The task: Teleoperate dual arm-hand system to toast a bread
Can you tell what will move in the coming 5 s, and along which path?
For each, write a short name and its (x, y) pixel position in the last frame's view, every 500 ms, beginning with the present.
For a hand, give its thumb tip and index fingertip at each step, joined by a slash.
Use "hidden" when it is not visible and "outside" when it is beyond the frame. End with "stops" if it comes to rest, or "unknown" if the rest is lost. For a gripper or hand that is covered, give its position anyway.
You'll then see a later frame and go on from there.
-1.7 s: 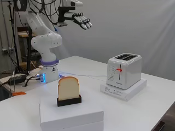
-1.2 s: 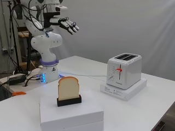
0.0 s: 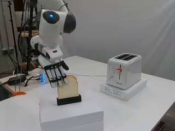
slice of bread: (68, 88) (68, 88) (68, 88) (72, 83) (84, 72) (117, 57) (126, 46) (128, 48) stops
five-fingered robot hand: (67, 69)/(66, 83) (69, 75)/(70, 86) (70, 81)/(73, 89) (73, 77)/(77, 81) (82, 65)/(89, 65) (110, 48)/(122, 51) (120, 37)/(130, 40) (123, 40)/(132, 42) (125, 39)/(134, 41) stops

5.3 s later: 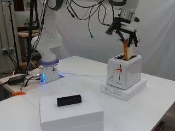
slice of bread: (129, 49) (129, 60) (129, 60) (129, 60) (129, 60) (129, 59) (129, 59) (129, 59) (129, 62) (130, 66) (130, 66)
red toaster lever: (119, 70) (119, 70) (119, 70) (119, 70) (119, 70) (119, 70) (119, 70) (119, 70) (119, 73) (121, 78) (121, 78)
five-fingered robot hand: (124, 41)/(133, 44) (126, 43)/(140, 49) (120, 57)/(132, 58) (109, 70)/(129, 68) (111, 77)/(128, 77) (111, 85)/(125, 84) (110, 91)/(124, 90) (113, 83)/(126, 80) (116, 84)/(129, 81) (116, 96)/(129, 91) (115, 52)/(124, 49)

